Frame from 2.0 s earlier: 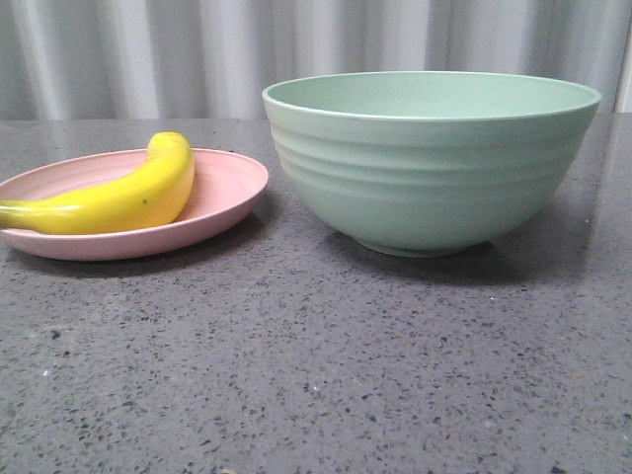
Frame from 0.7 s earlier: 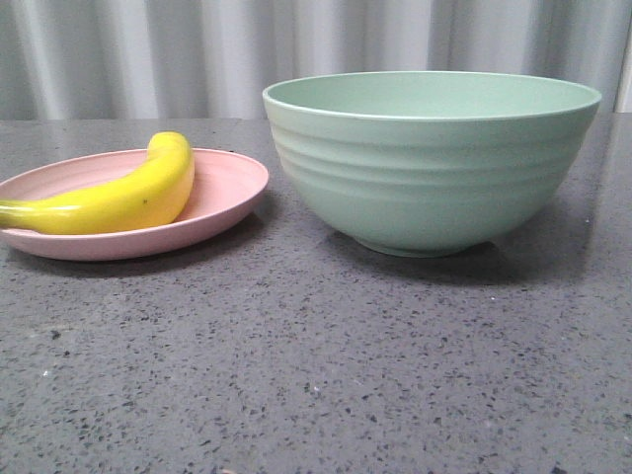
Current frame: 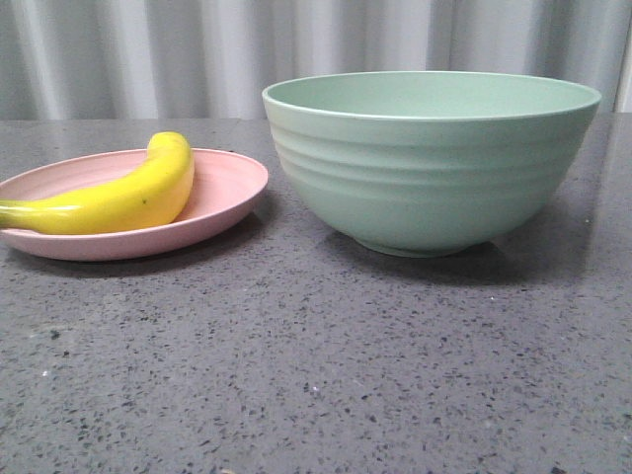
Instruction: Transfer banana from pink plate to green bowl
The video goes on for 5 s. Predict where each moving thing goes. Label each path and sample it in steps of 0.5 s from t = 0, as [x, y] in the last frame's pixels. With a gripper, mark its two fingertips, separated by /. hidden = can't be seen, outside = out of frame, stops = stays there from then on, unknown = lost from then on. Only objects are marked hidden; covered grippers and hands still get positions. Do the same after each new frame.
yellow banana: [118, 196] [118, 196] [118, 196] [118, 196] [118, 196] [118, 196] [118, 196] [118, 196] [118, 196] [133, 184] [203, 124]
left black gripper: outside outside outside outside outside outside outside [155, 191]/[82, 180] [171, 211]/[103, 189] [181, 194]/[125, 174] [265, 130]/[199, 108]

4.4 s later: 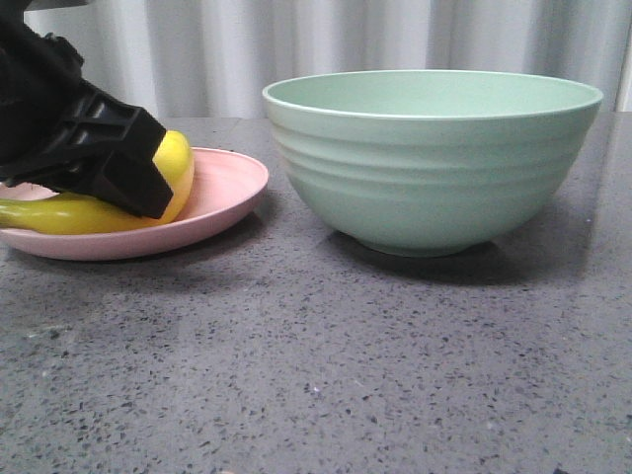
yellow banana: [118, 196] [189, 136] [259, 75] [306, 49] [318, 72] [329, 90] [426, 52] [439, 80] [427, 128] stops
left black gripper: [164, 207]/[111, 188] [248, 143]/[184, 121] [333, 78]/[257, 55] [392, 49]/[309, 23] [415, 74]/[327, 45] [437, 43]/[331, 40] outside outside outside outside outside
right black gripper: outside outside outside outside [462, 51]/[420, 39] [467, 50]/[424, 41] outside outside [495, 9]/[431, 0] outside outside

